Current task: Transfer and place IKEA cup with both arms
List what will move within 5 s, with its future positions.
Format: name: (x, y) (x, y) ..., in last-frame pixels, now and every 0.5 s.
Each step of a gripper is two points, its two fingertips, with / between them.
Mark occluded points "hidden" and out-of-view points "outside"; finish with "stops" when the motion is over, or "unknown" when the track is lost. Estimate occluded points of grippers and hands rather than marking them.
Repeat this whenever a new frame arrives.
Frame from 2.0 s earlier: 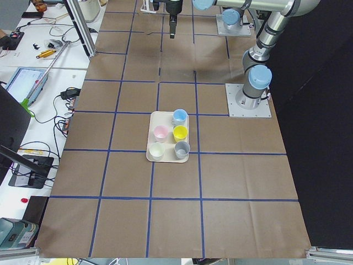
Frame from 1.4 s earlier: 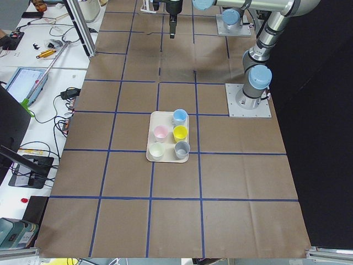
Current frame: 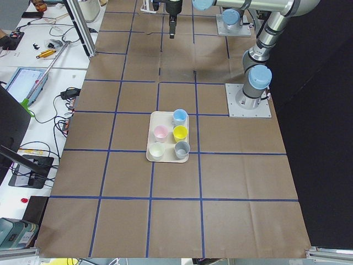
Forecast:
robot's left gripper: (172, 39)/(172, 28) (172, 39)/(172, 28) (172, 39)/(172, 28) (171, 39)/(172, 28) (172, 42)/(172, 28) (173, 41)/(174, 24) (175, 32)/(174, 14) (176, 16)/outside (177, 5)/outside (174, 3)/outside (173, 1)/outside
robot's right gripper: outside outside outside outside outside outside outside/(178, 1) outside/(176, 2) stops

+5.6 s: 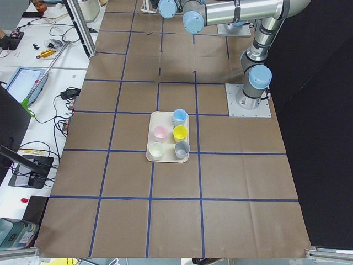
light blue plastic cup: hidden hidden hidden (175, 19) (173, 39) (165, 72) (160, 91) (160, 101) (159, 111) (159, 116) (159, 116)
robot's left gripper: outside outside outside (175, 3)/(175, 2) (175, 34)/(175, 34) (167, 65)/(167, 65) (160, 97)/(160, 97) (159, 110)/(160, 109) (160, 113)/(161, 110) (160, 111)/(164, 101) (164, 86)/(167, 74)
robot's right gripper: outside/(174, 1) outside/(174, 1) outside/(174, 2) outside outside outside/(162, 1) outside outside outside stops

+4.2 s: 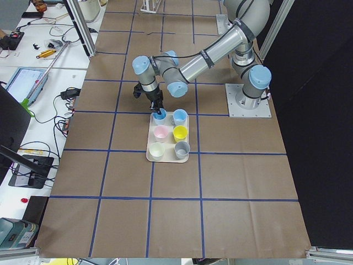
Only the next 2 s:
robot's left gripper: (160, 114)/(163, 107) (162, 102)/(166, 91) (165, 66)/(167, 55) (167, 43)/(169, 32) (167, 41)/(167, 30)

